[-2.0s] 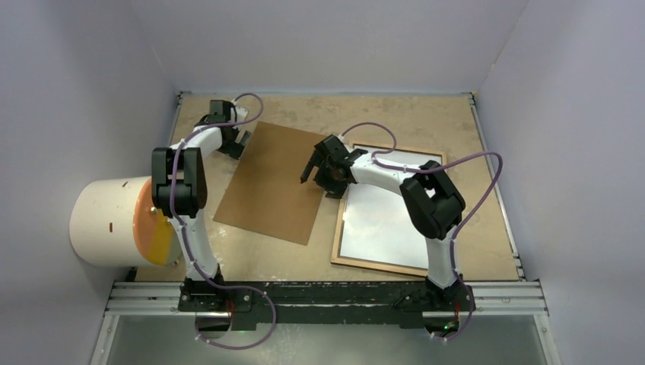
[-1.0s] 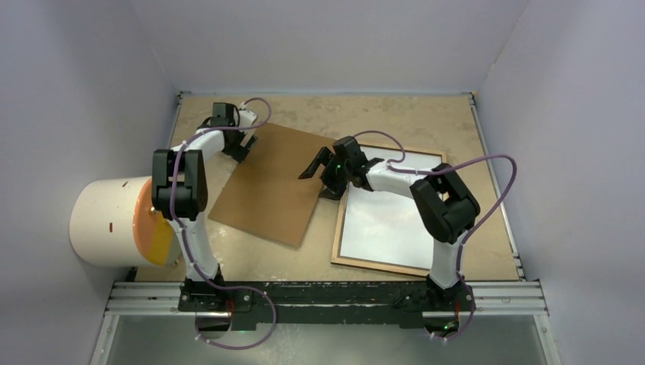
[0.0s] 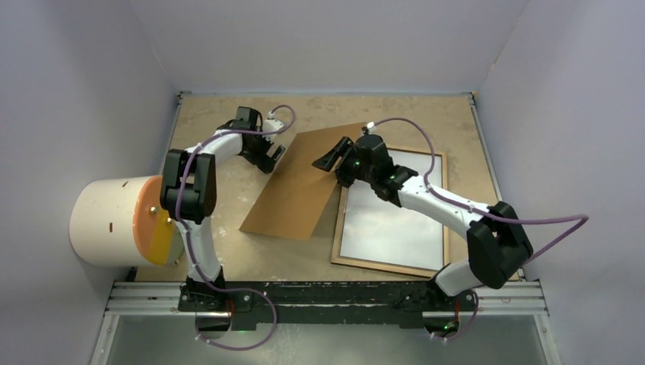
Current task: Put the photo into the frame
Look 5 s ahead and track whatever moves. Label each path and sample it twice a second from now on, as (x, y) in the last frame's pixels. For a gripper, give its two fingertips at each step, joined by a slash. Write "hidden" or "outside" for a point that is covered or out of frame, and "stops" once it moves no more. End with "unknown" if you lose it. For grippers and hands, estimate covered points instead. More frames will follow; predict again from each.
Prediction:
brown backing board: (302, 180) (300, 175) (300, 146) (295, 137) (288, 131) (286, 131) (291, 136) (292, 142) (286, 147) (279, 134) (321, 112)
robot's left gripper: (253, 156)/(272, 171) (252, 156)/(269, 174) (250, 120)/(257, 155) (253, 154)/(252, 188) (256, 143)/(258, 165) (257, 139)/(257, 141) (259, 134)/(259, 136) (260, 142)/(260, 144) (259, 144)/(259, 146) (255, 104)/(261, 139) (244, 77)/(263, 114)
robot's right gripper: (315, 163)/(326, 173) (320, 165)/(320, 165) (324, 138)/(324, 138) (317, 132)/(317, 132) (314, 132)/(314, 132) (305, 124)/(310, 145) (333, 138)/(352, 132) (336, 158)/(346, 127) (312, 161)/(314, 140) (308, 136)/(308, 136) (338, 102)/(338, 102)

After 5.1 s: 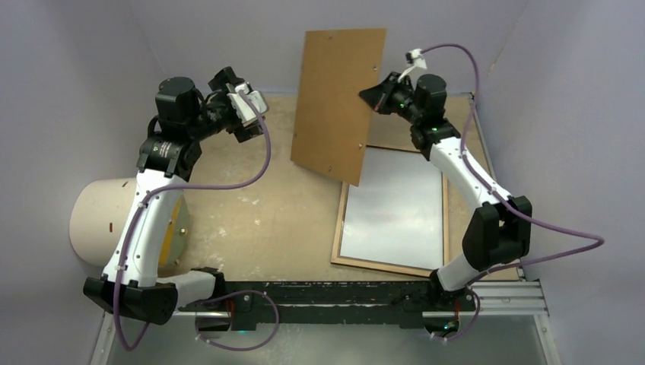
brown backing board: (338, 105) (377, 121) (409, 137) (424, 138) (426, 140) (423, 141) (423, 141) (419, 141) (391, 149) (353, 161) (346, 172)
wooden picture frame: (393, 209) (393, 209) (393, 209) (393, 209) (393, 209) (393, 209) (393, 209) (388, 206) (354, 193) (341, 190) (341, 190)
robot's left gripper: (245, 80)/(265, 116) (262, 114)/(277, 145) (312, 148)/(323, 170) (336, 160)/(348, 176) (342, 164)/(353, 177) (340, 164)/(350, 176) (341, 169)/(350, 181) (340, 170)/(348, 180) (302, 155)/(310, 165) (280, 142)/(292, 159) (270, 128)/(287, 148)
robot's right gripper: (360, 93)/(360, 93) (419, 111)/(419, 111) (450, 106)/(450, 106) (457, 121)/(457, 121) (458, 121)/(458, 121) (455, 123)/(455, 123) (456, 122)/(456, 122) (455, 122)/(455, 122) (425, 129)/(425, 129) (386, 138)/(386, 138) (378, 146)/(378, 146)

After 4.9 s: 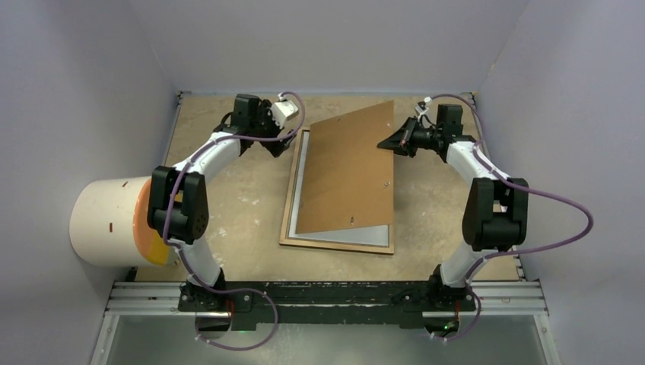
brown backing board: (347, 171) (344, 175) (338, 181) (338, 181) (338, 184) (339, 186) stops
robot's left gripper: (272, 126)/(289, 146) (264, 148)/(281, 166) (266, 158)/(283, 176) (274, 160)/(288, 178) (274, 163)/(287, 182) (273, 164)/(287, 184) (272, 167)/(285, 187) (268, 174)/(281, 193) (275, 180)/(285, 195) (279, 187)/(285, 195) (280, 187)/(285, 195)
robot's right gripper: (378, 146)/(378, 146) (375, 150)/(375, 150) (370, 158)/(370, 158) (370, 160)/(370, 160) (365, 165)/(372, 171) (358, 170)/(381, 179) (365, 169)/(391, 176) (357, 151)/(377, 160) (292, 207)/(301, 206) (292, 212)/(297, 212) (289, 213)/(294, 213)

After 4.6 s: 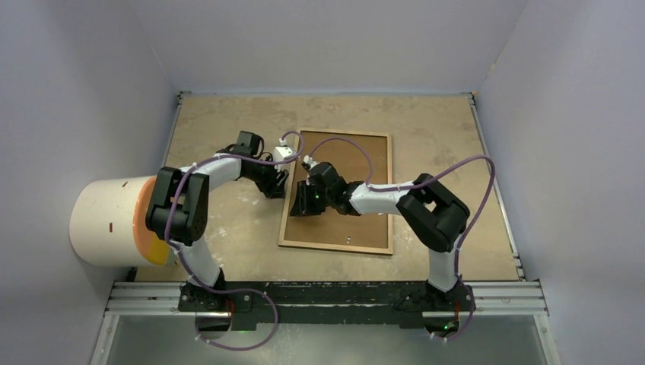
robot's left gripper: (279, 187)/(285, 196) (280, 187)/(285, 195) (279, 188)/(284, 196) (280, 189)/(284, 196) (280, 190)/(284, 196) (281, 191)/(284, 197) (281, 192)/(284, 197) (282, 193)/(284, 198) (282, 194)/(285, 198) (282, 194)/(285, 198) (279, 168)/(286, 177)
robot's right gripper: (291, 214)/(297, 213) (288, 213)/(293, 213) (287, 213)/(290, 214) (290, 214)/(294, 215) (287, 216)/(291, 216) (286, 213)/(289, 213) (286, 212)/(289, 213) (289, 214)/(293, 215) (284, 214)/(288, 215) (284, 212)/(287, 213) (302, 172)/(309, 175)

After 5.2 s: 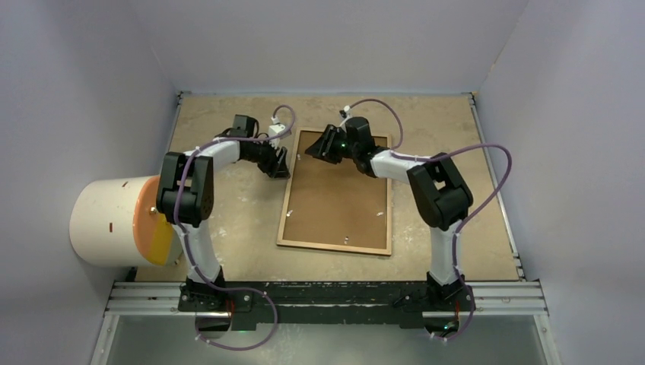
robot's right gripper: (306, 152)/(312, 156) (301, 151)/(306, 154) (295, 152)/(299, 154) (293, 153)/(298, 155) (316, 136)/(322, 139) (325, 141)/(331, 144) (329, 137)/(333, 138) (329, 133)/(333, 134) (334, 134)/(340, 137) (364, 155)/(370, 157) (375, 156)/(380, 159)

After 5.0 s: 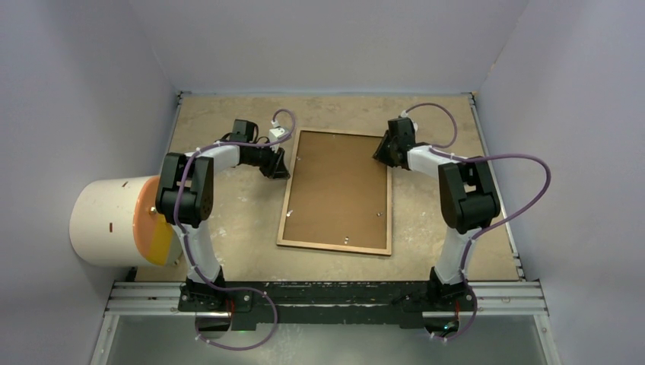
robot's right gripper: (375, 156)/(380, 159) (381, 158)/(386, 160) (380, 155)/(385, 157) (375, 151)/(379, 153) (376, 155)/(379, 157) (379, 155)/(383, 157) (382, 158)/(386, 159) (382, 154)/(388, 157) (368, 201)/(375, 203) (370, 209)/(375, 210) (373, 213)/(378, 214)

